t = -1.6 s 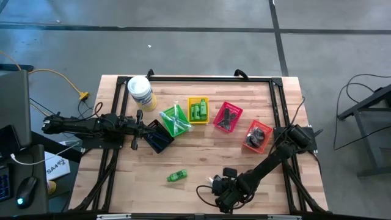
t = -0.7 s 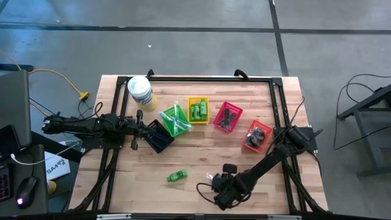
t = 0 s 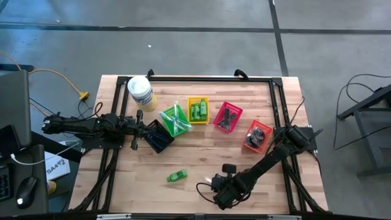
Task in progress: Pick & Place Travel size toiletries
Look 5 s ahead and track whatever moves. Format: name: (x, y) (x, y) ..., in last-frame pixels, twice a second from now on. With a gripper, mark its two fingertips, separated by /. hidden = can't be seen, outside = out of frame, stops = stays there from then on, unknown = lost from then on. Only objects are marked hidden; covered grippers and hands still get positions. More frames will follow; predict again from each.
plastic-wrapped toothbrush: (222, 187) (216, 176) (210, 166) (205, 156) (199, 153) (194, 148) (191, 146) (190, 146) (189, 144) (182, 136) (165, 129)
robot's left gripper: (156, 132)/(156, 132) (156, 132)/(156, 132) (157, 135)/(157, 138) (164, 133)/(162, 141) (176, 136)/(175, 145) (183, 140)/(181, 149) (189, 137)/(189, 147) (189, 140)/(189, 144) (189, 142)/(189, 143) (181, 135)/(181, 136) (157, 128)/(157, 129)
robot's right gripper: (221, 186)/(221, 186) (218, 182)/(218, 182) (212, 165)/(212, 165) (204, 153)/(204, 153) (198, 152)/(198, 152) (200, 147)/(200, 147) (199, 146)/(199, 146) (198, 146)/(198, 146) (198, 147)/(197, 146) (204, 151)/(204, 139) (228, 151)/(227, 148)

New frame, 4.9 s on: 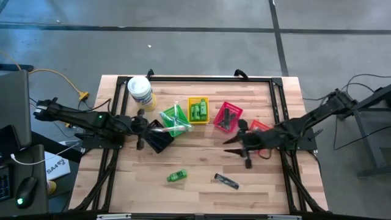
plastic-wrapped toothbrush: (166, 130) (163, 127) (159, 124) (156, 121) (151, 122) (146, 122) (149, 122) (152, 125) (155, 126) (155, 125) (155, 121)
robot's left gripper: (160, 129)/(160, 130) (156, 127)/(156, 128) (159, 125)/(159, 126) (151, 120)/(151, 121) (148, 122)/(148, 123) (142, 123)/(142, 124) (142, 121)/(142, 122) (146, 124)/(146, 125) (149, 125)/(149, 126) stops
robot's right gripper: (224, 150)/(223, 144) (239, 148)/(239, 148) (239, 147)/(239, 147) (243, 144)/(243, 143) (249, 133)/(249, 133) stops

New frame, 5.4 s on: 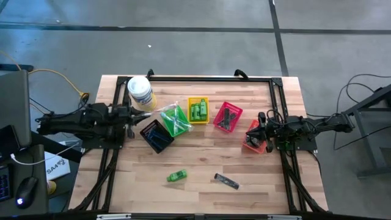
plastic-wrapped toothbrush: (158, 111) (163, 118) (166, 123) (167, 120) (169, 120) (170, 120) (172, 121) stops
robot's left gripper: (150, 113)/(150, 114) (156, 116)/(156, 117) (159, 122)/(159, 123) (162, 118)/(162, 118) (162, 118)/(161, 118) (159, 120)/(159, 120) (164, 122)/(164, 122) (163, 115)/(162, 117) (159, 109)/(158, 115) (158, 101)/(159, 107) (148, 120)/(148, 121)

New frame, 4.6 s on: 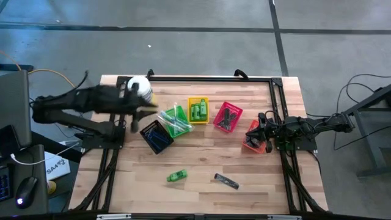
robot's left gripper: (158, 104)/(158, 109) (148, 123)/(148, 123) (145, 118)/(145, 118) (152, 127)/(152, 127) (154, 131)/(154, 131) (155, 133)/(155, 133) (156, 134)/(156, 134) (153, 129)/(153, 129) stops

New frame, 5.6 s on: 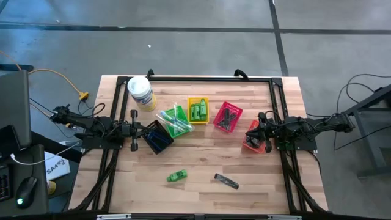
robot's right gripper: (246, 134)/(246, 134) (246, 134)/(246, 134) (246, 134)/(246, 134) (246, 134)/(246, 134) (246, 134)/(246, 134) (247, 134)/(247, 134) (243, 140)/(243, 140) (231, 164)/(231, 164) (231, 180)/(231, 180) (227, 186)/(227, 183) (226, 188)/(226, 179)

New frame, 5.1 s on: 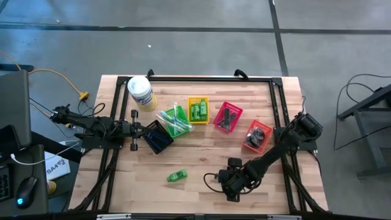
plastic-wrapped black razor: (227, 182) (227, 182) (227, 182) (227, 181) (227, 180) (225, 177) (230, 169) (239, 156) (250, 144) (256, 137) (255, 135)
robot's right gripper: (226, 187)/(226, 179) (226, 188)/(227, 179) (226, 186)/(227, 178) (226, 183)/(227, 175) (228, 178)/(228, 177) (227, 175)/(227, 175) (231, 167)/(231, 167) (239, 155)/(239, 155) (246, 142)/(246, 142) (250, 135)/(250, 135) (249, 134)/(249, 134)

